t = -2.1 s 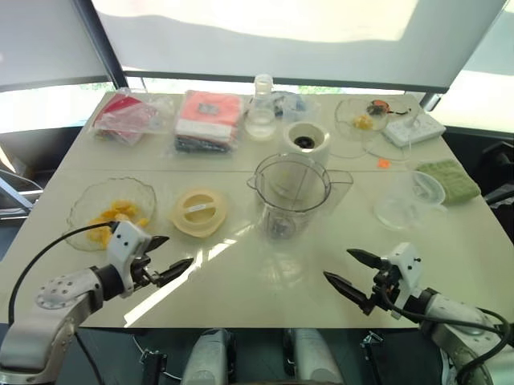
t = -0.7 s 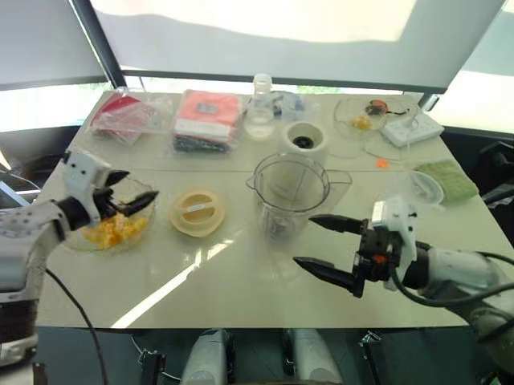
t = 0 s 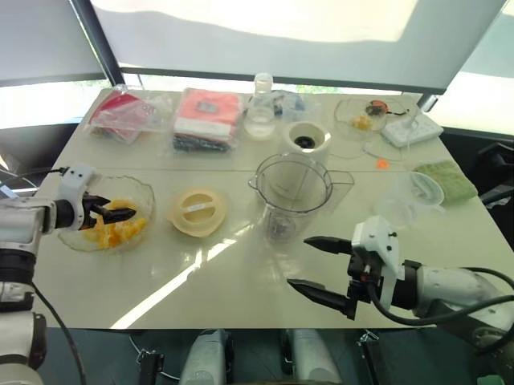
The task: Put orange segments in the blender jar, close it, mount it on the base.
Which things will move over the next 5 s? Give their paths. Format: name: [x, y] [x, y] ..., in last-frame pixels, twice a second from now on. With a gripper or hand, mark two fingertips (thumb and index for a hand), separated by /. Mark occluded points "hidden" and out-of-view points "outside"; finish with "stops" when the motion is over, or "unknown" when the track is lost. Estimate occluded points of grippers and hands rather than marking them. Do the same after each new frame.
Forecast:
left gripper: [111, 201]/[137, 212] [119, 210]/[133, 222] [129, 213]/[127, 228] [126, 214]/[124, 229] [119, 217]/[125, 229] [112, 219]/[127, 229] [122, 222]/[119, 235] [128, 220]/[118, 236] [128, 214]/[127, 231] [128, 209]/[136, 226] [132, 210]/[140, 224]
right gripper: [303, 241]/[287, 280] [302, 236]/[283, 275] [300, 232]/[281, 270] [301, 234]/[282, 271] [302, 237]/[283, 273] [303, 240]/[284, 274] [305, 240]/[285, 273] [303, 240]/[284, 273] [300, 240]/[281, 275] [297, 241]/[278, 277] [296, 235]/[275, 271]

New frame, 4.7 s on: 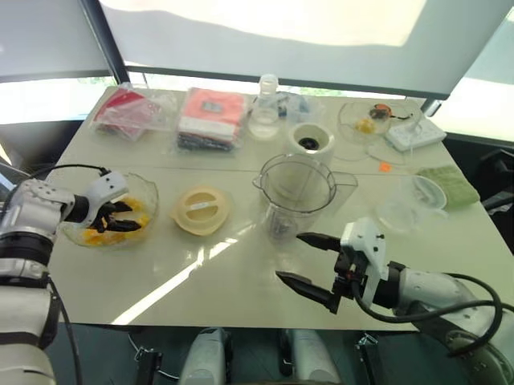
orange segments: [127, 212] [124, 214] [121, 216] [140, 196] [220, 171] [287, 153] [285, 192] [283, 222] stops
left gripper: [133, 209]/[142, 227] [131, 210]/[138, 222] [129, 211]/[135, 217] [149, 190]/[153, 193] [229, 166]/[232, 170] [296, 148]/[298, 154] [310, 147]/[307, 167] [303, 129]/[304, 161] [248, 118]/[266, 152] [245, 133]/[263, 164] [248, 134]/[262, 169]
right gripper: [296, 236]/[275, 272] [297, 234]/[276, 270] [298, 232]/[277, 269] [310, 229]/[287, 263] [337, 224]/[311, 252] [365, 217]/[335, 239] [372, 217]/[341, 238] [387, 219]/[352, 238] [424, 232]/[382, 241] [454, 238]/[405, 236] [477, 254]/[431, 240]

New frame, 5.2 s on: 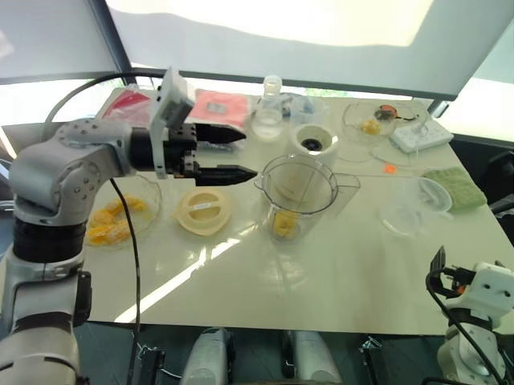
clear plastic measuring cup: [415, 206] [411, 202] [409, 201] [409, 201] [409, 201] [409, 201] [410, 199] [410, 198] [429, 152] [401, 120] [361, 121]
clear blender jar: [296, 198] [294, 197] [292, 197] [292, 197] [292, 197] [292, 197] [289, 196] [286, 196] [286, 196] [286, 196] [290, 196]
left gripper: [247, 136]/[259, 173] [242, 133]/[254, 171] [243, 131]/[256, 170] [243, 133]/[257, 171] [243, 135]/[257, 173] [243, 136]/[257, 175] [244, 137]/[258, 176] [245, 139]/[259, 178] [233, 127]/[248, 165] [215, 138]/[232, 172] [213, 143]/[231, 177]
right gripper: [484, 265]/[443, 245] [481, 246]/[434, 229] [478, 232]/[433, 215] [474, 226]/[431, 211] [471, 225]/[431, 210] [468, 224]/[430, 210] [458, 216]/[434, 208] [448, 206]/[438, 203] [472, 153]/[465, 152] [451, 105]/[442, 107] [408, 90]/[398, 95]

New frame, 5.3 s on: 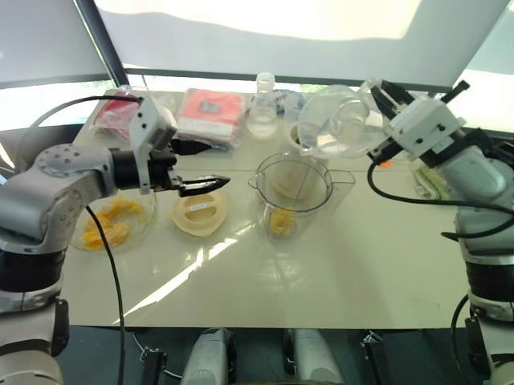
clear plastic measuring cup: [337, 121] [330, 136] [329, 139] [345, 136] [396, 125] [438, 150] [432, 193] [427, 203] [421, 202] [417, 202] [416, 201]
left gripper: [212, 146]/[230, 180] [217, 147]/[235, 180] [220, 147]/[237, 180] [221, 143]/[239, 176] [224, 139]/[242, 172] [233, 136]/[250, 171] [234, 139]/[250, 174] [222, 142]/[237, 177] [221, 142]/[236, 176] [227, 147]/[240, 181] [231, 149]/[243, 182]
right gripper: [381, 81]/[372, 87] [361, 91]/[358, 101] [351, 94]/[351, 106] [380, 105]/[376, 112] [442, 117]/[435, 120] [479, 159]/[471, 159] [461, 206]/[454, 205] [449, 215]/[440, 214] [455, 227]/[435, 218] [458, 232]/[428, 218] [463, 232]/[428, 218]
human hand: outside outside outside outside outside outside outside outside [446, 144]/[438, 134] [445, 152]/[438, 145] [459, 142]/[451, 142]

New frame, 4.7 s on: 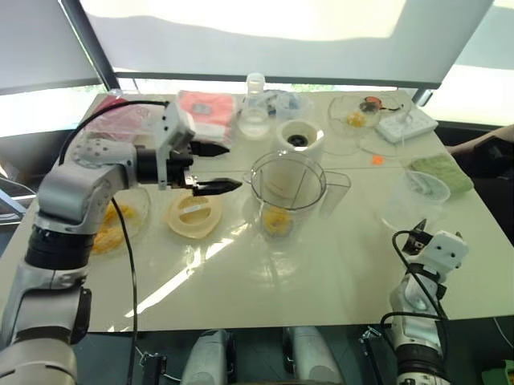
orange segments: [275, 221] [275, 221] [275, 221] [279, 221] [282, 221] [285, 221] stops
clear plastic measuring cup: [416, 201] [416, 201] [414, 203] [417, 207] [420, 210] [425, 216] stops
pale yellow blender lid: [194, 214] [194, 214] [194, 214] [197, 213] [200, 212] [202, 211] [205, 210] [205, 188] [206, 166] [240, 155] [287, 161]
clear blender jar: [287, 194] [287, 194] [287, 194] [291, 194] [295, 195] [299, 196] stops
left gripper: [230, 150]/[243, 184] [231, 148]/[243, 181] [233, 144]/[246, 177] [221, 149]/[233, 181] [209, 154]/[219, 184] [198, 160]/[205, 190] [198, 188]/[205, 216] [206, 171]/[210, 190] [213, 153]/[216, 164] [253, 142]/[254, 153] [305, 149]/[303, 161]
right gripper: [459, 233]/[425, 218] [466, 232]/[430, 218] [466, 228]/[431, 216] [480, 236]/[444, 229] [494, 244]/[456, 242] [492, 251]/[455, 254] [484, 180]/[450, 205] [461, 186]/[429, 208] [438, 192]/[409, 212] [418, 202]/[392, 220] [397, 215]/[372, 232]
human hand: [444, 156]/[438, 150] [469, 133]/[460, 136] outside outside outside outside outside outside outside outside outside

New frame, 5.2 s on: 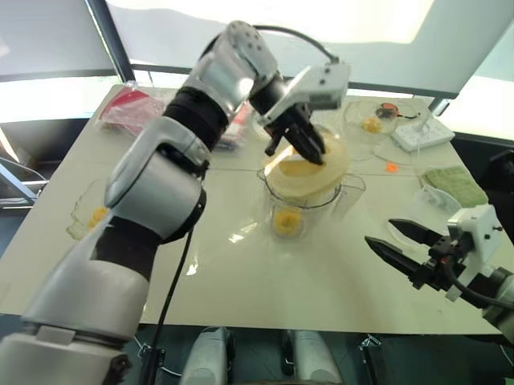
pale yellow blender lid: [306, 164] [301, 186] [303, 188] [307, 190] [306, 192] [302, 191] [298, 189] [297, 189] [297, 188] [295, 188] [291, 186]
clear blender jar: [301, 196] [300, 199] [301, 200] [303, 201] [303, 202] [300, 201] [297, 201] [295, 202] [295, 203] [294, 202] [291, 201]
left gripper: [325, 152]/[323, 164] [321, 180]/[316, 191] [325, 183]/[321, 194] [328, 185]/[324, 196] [328, 187]/[324, 198] [321, 184]/[319, 195] [315, 179]/[315, 190] [312, 177]/[315, 187] [312, 175]/[315, 184] [307, 173]/[312, 185] [300, 170]/[306, 186]
right gripper: [388, 220]/[365, 237] [370, 225]/[346, 240] [359, 222]/[333, 232] [358, 209]/[330, 221] [355, 200]/[330, 213] [346, 199]/[332, 208] [340, 197]/[330, 205] [338, 198]/[330, 204] [337, 197]/[329, 204] [336, 196]/[328, 202] [333, 194]/[325, 201]

